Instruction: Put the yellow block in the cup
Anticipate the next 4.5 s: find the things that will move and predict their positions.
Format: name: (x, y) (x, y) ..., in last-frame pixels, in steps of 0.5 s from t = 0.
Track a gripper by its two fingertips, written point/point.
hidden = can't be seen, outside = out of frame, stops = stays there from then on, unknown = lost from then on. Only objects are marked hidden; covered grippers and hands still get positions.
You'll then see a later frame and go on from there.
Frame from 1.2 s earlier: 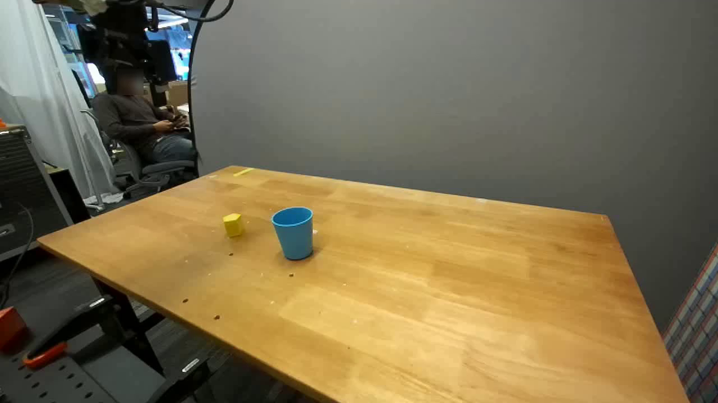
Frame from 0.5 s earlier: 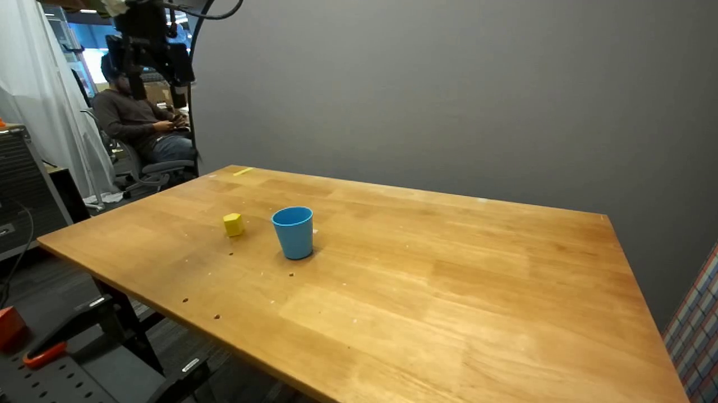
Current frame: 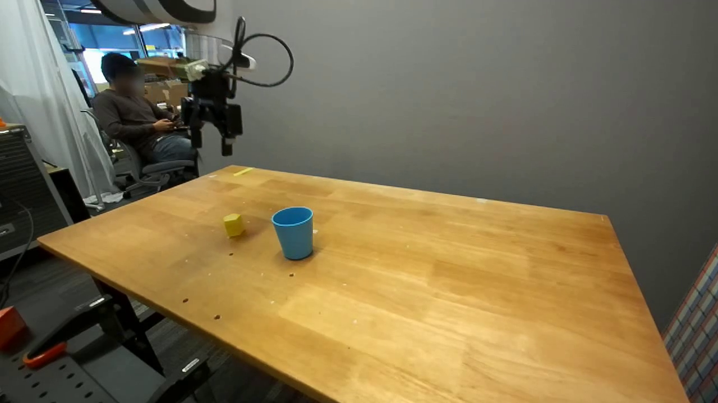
yellow block: (233, 225) (233, 225) (234, 225) (235, 225) (238, 222) (255, 196) (270, 165) (274, 190) (280, 200) hidden
gripper: (228, 156)/(199, 149) (242, 205)/(220, 195) (235, 217)/(218, 207) (242, 222)/(228, 217) (238, 229)/(230, 225) (262, 199)/(256, 197) (267, 171)/(266, 167) (272, 200)/(274, 193) (276, 210)/(280, 202) (269, 195)/(275, 180)

